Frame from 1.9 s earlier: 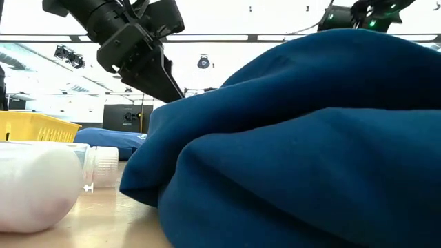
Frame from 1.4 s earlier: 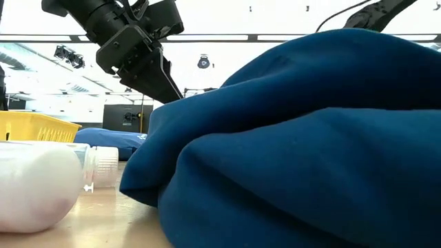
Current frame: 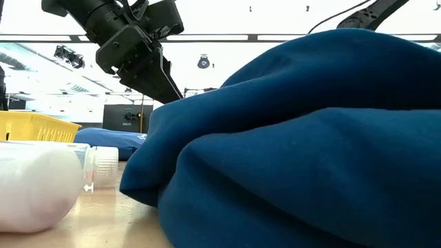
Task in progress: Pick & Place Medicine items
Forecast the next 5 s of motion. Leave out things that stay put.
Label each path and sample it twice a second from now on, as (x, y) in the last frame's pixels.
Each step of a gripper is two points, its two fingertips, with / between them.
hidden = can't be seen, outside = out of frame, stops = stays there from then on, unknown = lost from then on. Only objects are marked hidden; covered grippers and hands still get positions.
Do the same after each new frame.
clear plastic bottle: (63, 167) (63, 167) (63, 167) (63, 167) (63, 167) (63, 167) (93, 164) (143, 129) hidden hidden hidden
robot's left gripper: (184, 106)/(180, 109) (184, 103)/(180, 108) (162, 114)/(146, 116) (92, 128)/(48, 97) (104, 126)/(68, 94) (92, 169)/(50, 151) (108, 177)/(92, 180) (159, 133)/(151, 138) (216, 61)/(207, 55) outside outside
robot's right gripper: (339, 142)/(340, 140) (311, 94)/(314, 93) (274, 16)/(274, 24) (275, 3)/(275, 11) (277, 4)/(276, 10) stops

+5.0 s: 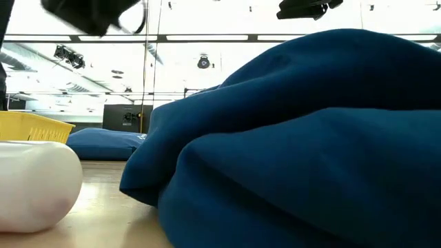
robot's left gripper: outside (229, 48)/(227, 39) (224, 87)/(225, 83) (222, 92)/(223, 89) (223, 92)/(224, 88) (224, 90)/(225, 86) (226, 89)/(227, 85) (225, 91)/(226, 87) (226, 90)/(226, 86) (221, 100)/(222, 90) (209, 120)/(208, 113)
robot's right gripper: (279, 3)/(277, 11) (276, 17)/(270, 26) (258, 46)/(254, 53) (244, 52)/(242, 61) (230, 51)/(228, 63) (230, 67)/(230, 74) (222, 70)/(223, 77) (220, 67)/(220, 72) (221, 67)/(221, 72) (222, 69)/(222, 74) (254, 66)/(255, 68)

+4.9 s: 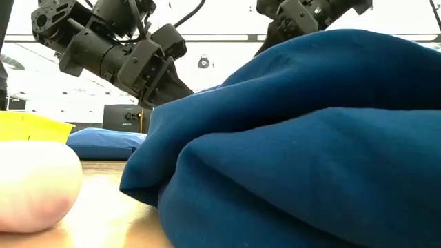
robot's left gripper: (209, 120)/(208, 114) (207, 121)/(205, 113) (204, 125)/(201, 118) (203, 126)/(200, 119) (203, 126)/(200, 120) (202, 128)/(199, 122) (202, 129)/(198, 122) (202, 129)/(198, 122) (202, 129)/(198, 122) (192, 127)/(180, 118) (90, 82)/outside
robot's right gripper: (244, 70)/(244, 73) (294, 65)/(296, 64) (318, 91)/(322, 89) (324, 106)/(329, 106) (320, 130)/(324, 130) (321, 142)/(325, 142) (324, 146)/(329, 146) (321, 147)/(329, 146) (314, 124)/(320, 124) (304, 81)/(309, 84) (302, 62)/(305, 66)

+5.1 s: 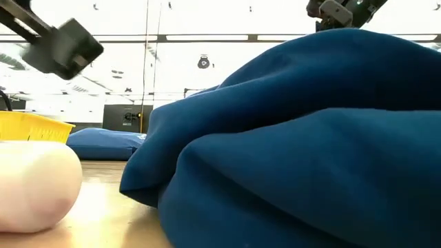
white plastic bottle: (34, 186) (34, 186) (36, 186) (55, 165) (94, 114) (157, 95) (226, 85) hidden hidden hidden hidden
robot's left gripper: (58, 74)/outside (11, 134)/outside (18, 198)/outside (20, 198)/outside (76, 137)/(45, 139) (163, 83)/(156, 90) (220, 84)/(216, 92) (243, 79)/(240, 87) (256, 72)/(255, 79) stops
robot's right gripper: (303, 60)/(305, 64) (304, 54)/(306, 58) (306, 48)/(308, 53) (306, 47)/(307, 52) (306, 45)/(307, 51) (292, 30)/(289, 41) (283, 69)/(281, 71) (277, 69)/(275, 72) (268, 69)/(268, 73) stops

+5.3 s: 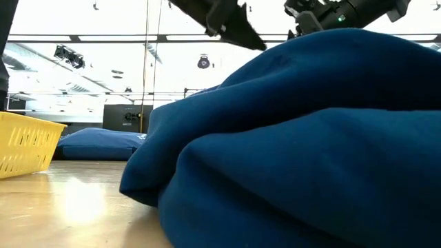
white plastic bottle: hidden (308, 30) hidden hidden hidden hidden hidden (305, 8) hidden hidden (298, 36)
robot's left gripper: (256, 49)/(263, 51) outside outside outside outside outside outside outside (293, 50)/(295, 46) (296, 47)/(297, 46) (300, 40)/(303, 37)
robot's right gripper: (264, 69)/(267, 70) (280, 51)/(284, 55) outside/(308, 5) outside outside outside outside outside/(299, 0) (302, 4)/(307, 16) outside/(306, 6) outside/(348, 6)

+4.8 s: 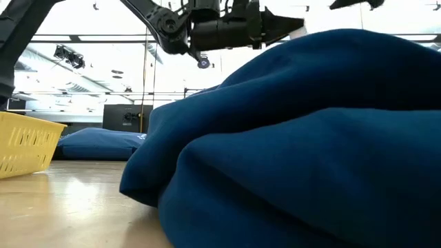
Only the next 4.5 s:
robot's left gripper: (300, 25)/(302, 22) (302, 54)/(304, 51) (311, 61)/(315, 62) (302, 64)/(309, 67) (307, 62)/(315, 66) (308, 67)/(317, 71) (308, 66)/(317, 70) (310, 66)/(319, 69) (307, 58)/(327, 69) (297, 40)/(319, 63)
robot's right gripper: outside/(328, 1) (345, 16)/(343, 25) (329, 42)/(330, 47) (308, 45)/(315, 53) (297, 52)/(306, 60) (304, 67)/(312, 72) (307, 70)/(313, 73) (307, 69)/(312, 73) (311, 73)/(316, 75) (333, 84)/(337, 83)

